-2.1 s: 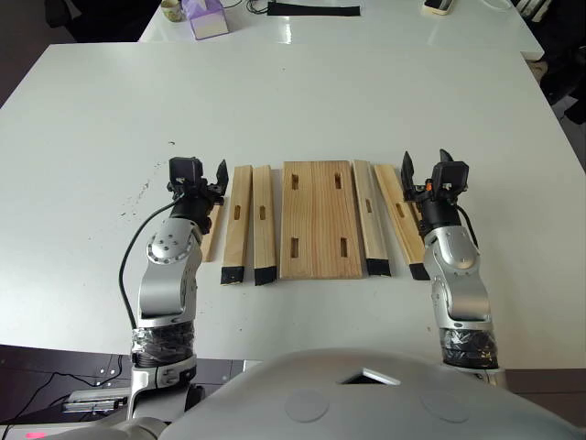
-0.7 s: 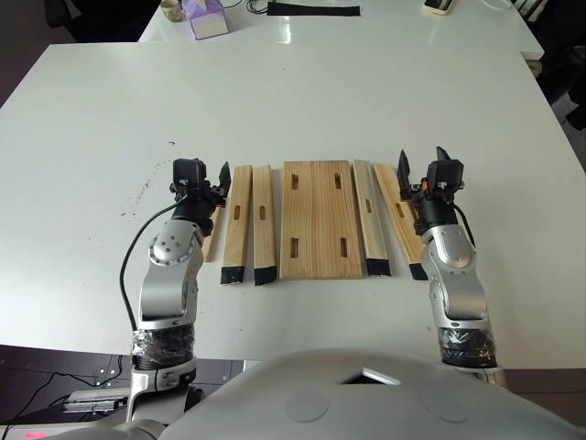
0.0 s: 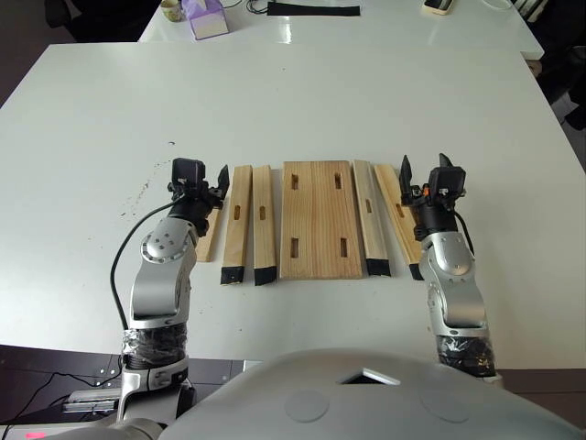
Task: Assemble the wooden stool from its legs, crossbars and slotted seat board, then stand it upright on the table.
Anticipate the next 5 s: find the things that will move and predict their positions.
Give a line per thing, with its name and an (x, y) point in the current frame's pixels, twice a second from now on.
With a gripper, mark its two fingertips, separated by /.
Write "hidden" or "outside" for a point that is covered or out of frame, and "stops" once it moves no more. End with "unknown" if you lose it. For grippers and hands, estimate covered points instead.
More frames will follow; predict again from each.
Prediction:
short wooden crossbar: (210, 228) (210, 228) (209, 228) (205, 225) (203, 206) (305, 120) (379, 75) (398, 112) (408, 106) (411, 125) (409, 134)
left gripper: (192, 163)/(227, 164) (194, 193)/(225, 200) (195, 221)/(222, 232) (190, 222)/(215, 229) (194, 207)/(211, 211) (285, 124)/(304, 143) (350, 82)/(368, 111) (364, 121)/(378, 150) (373, 118)/(388, 147) (378, 135)/(392, 162) (380, 141)/(392, 168)
right gripper: (406, 154)/(440, 153) (423, 159)/(459, 160) (438, 163)/(477, 167) (435, 163)/(474, 165) (433, 157)/(469, 157) (419, 135)/(430, 114) (407, 126)/(399, 88) (400, 143)/(384, 97) (379, 156)/(363, 106) (372, 143)/(363, 112) (373, 151)/(365, 121)

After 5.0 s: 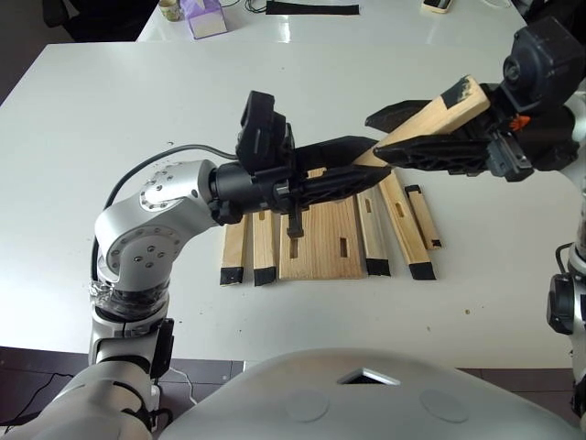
short wooden crossbar: (409, 135) (417, 142) (424, 149) (430, 180) (423, 200) (420, 203) (414, 204) (411, 202) (404, 208) (409, 202) (412, 198)
wooden leg with black tip: (402, 221) (402, 221) (402, 221) (402, 221) (402, 221) (402, 231) (396, 230) (393, 230) (394, 237) (397, 230) (398, 226)
left gripper: (380, 141)/(392, 169) (348, 157)/(363, 190) (317, 172)/(333, 211) (312, 173)/(331, 210) (315, 174)/(333, 212) (320, 178)/(338, 216) (324, 180)/(342, 218) (326, 179)/(345, 217) (326, 177)/(345, 215) stops
right gripper: (373, 151)/(365, 122) (385, 154)/(383, 130) (397, 158)/(401, 138) (407, 189)/(409, 171) (401, 211)/(402, 192) (398, 214)/(398, 197) (392, 214)/(392, 198) (390, 211)/(389, 195) (377, 230)/(377, 210) (383, 205)/(389, 177) (384, 166)/(393, 134)

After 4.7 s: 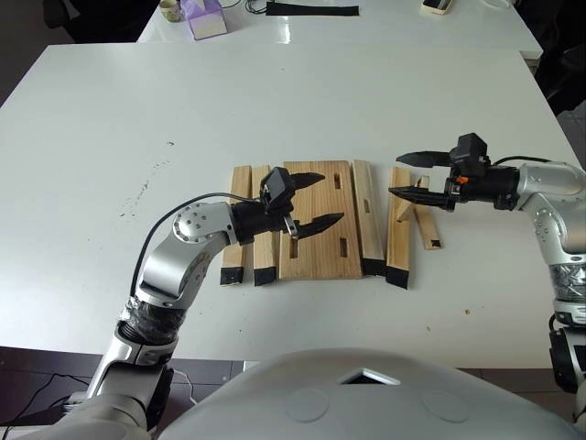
short wooden crossbar: (412, 198) (412, 198) (411, 198) (411, 198) (411, 198) (409, 196) (406, 178) (403, 175) (403, 174) (404, 173) (410, 159)
wooden leg with black tip: (398, 226) (398, 226) (398, 226) (398, 226) (398, 226) (399, 223) (397, 206) (396, 203) (396, 202) (396, 201) (400, 189)
left gripper: (326, 177)/(344, 214) (326, 174)/(346, 210) (325, 172)/(346, 207) (316, 174)/(337, 209) (310, 177)/(332, 211) (310, 178)/(333, 211) (307, 182)/(330, 213) stops
right gripper: (388, 190)/(396, 159) (381, 150)/(391, 118) (369, 137)/(379, 106) (361, 192)/(365, 162) (371, 233)/(374, 203) (387, 267)/(387, 240) (403, 223)/(413, 196) (393, 214)/(416, 193) (392, 216)/(415, 199) (394, 217)/(416, 205) (398, 208)/(420, 199)

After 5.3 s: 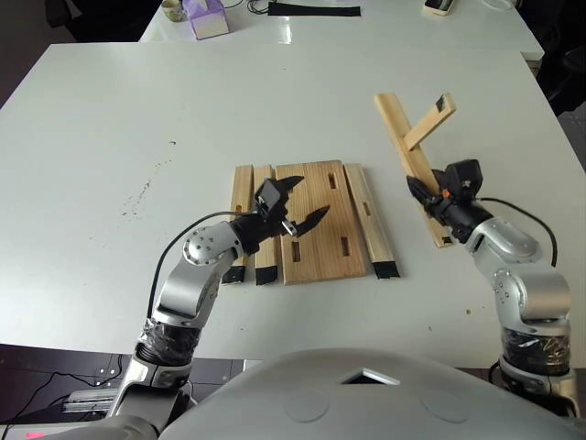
short wooden crossbar: (429, 122) (485, 20) (443, 66) (437, 78) (420, 76) (376, 94) (332, 204) (319, 211) (319, 213) (323, 214) (324, 212)
wooden leg with black tip: (410, 155) (389, 73) (328, 133) (333, 143) (319, 141) (292, 142) (255, 213) (247, 216) (251, 213) (258, 209) (262, 204)
slotted wooden seat board: (317, 222) (317, 222) (317, 222) (317, 222) (317, 222) (317, 222) (317, 222) (317, 222) (318, 217) (320, 210) (321, 204)
left gripper: (305, 177)/(331, 205) (306, 79)/(324, 111) (347, 93)/(352, 147) (346, 115)/(350, 148) (343, 130)/(350, 157) (312, 133)/(319, 157) (278, 205)/(284, 236) (268, 208)/(273, 238) (272, 206)/(275, 235) (278, 201)/(279, 230) (272, 192)/(275, 224)
right gripper: (407, 176)/(430, 170) (425, 139)/(439, 111) (402, 192)/(403, 158) (395, 197)/(397, 164) (391, 198)/(392, 164) (404, 205)/(402, 173) (435, 197)/(443, 172) (430, 196)/(439, 172) (424, 198)/(434, 173) (418, 201)/(429, 176) (413, 205)/(423, 180)

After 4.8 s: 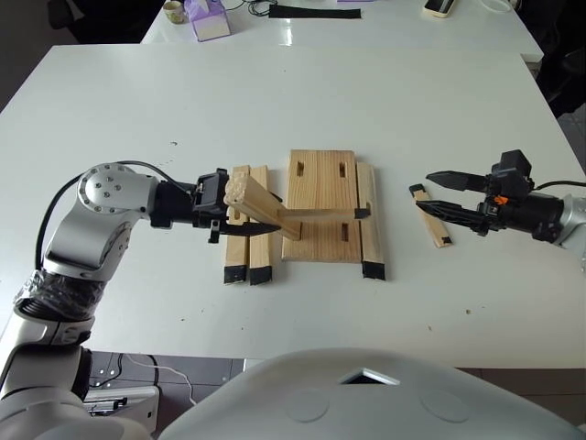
wooden leg with black tip: (238, 225) (237, 225) (236, 225) (236, 225) (236, 225) (233, 225) (229, 197) (221, 127) (213, 56) (263, 28) (356, 64)
left gripper: (282, 199)/(282, 227) (257, 181)/(264, 218) (225, 196)/(250, 215) (217, 214)/(244, 228) (206, 213)/(234, 225) (215, 228)/(241, 242) (218, 205)/(243, 219) (214, 127)/(238, 136) (209, 49)/(233, 53) (238, 37)/(262, 56) (290, 102)/(313, 149)
right gripper: (415, 203)/(426, 177) (410, 209)/(420, 184) (438, 212)/(452, 189) (444, 211)/(458, 192) (447, 216)/(462, 198) (437, 220)/(454, 202) (437, 205)/(454, 186) (451, 162)/(467, 139) (466, 120)/(481, 93) (445, 107)/(447, 58) (386, 132)/(370, 56)

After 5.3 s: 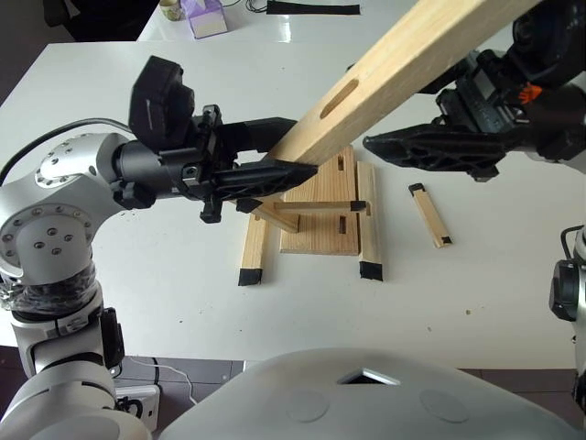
short wooden crossbar: (321, 206) (317, 208) (313, 209) (313, 209) (313, 209) (313, 209) (313, 209) (317, 208) (322, 207) (325, 200) (327, 193)
wooden leg with black tip: (259, 199) (255, 198) (251, 198) (251, 198) (251, 198) (251, 198) (251, 198) (256, 197) (262, 196) (266, 189) (270, 183)
wooden leg with black tip: (375, 84) (380, 92) (386, 93) (424, 88) (443, 139) (399, 200) (398, 202) (393, 201) (385, 200) (385, 192) (385, 184)
left gripper: (299, 122)/(319, 169) (299, 130)/(316, 175) (296, 109)/(310, 151) (253, 34)/(269, 60) (214, 89)/(232, 108) (241, 173)/(248, 206) (249, 183)/(257, 217) (256, 188)/(263, 217) (262, 193)/(268, 217) (266, 189)/(273, 211) (271, 184)/(277, 205)
right gripper: (363, 141)/(347, 69) (350, 139)/(339, 81) (344, 131)/(337, 85) (386, 118)/(387, 76) (412, 162)/(420, 128) (376, 219)/(380, 187) (376, 222)/(380, 190) (371, 221)/(375, 191) (365, 220)/(369, 192) (365, 212)/(367, 185) (365, 205)/(366, 178)

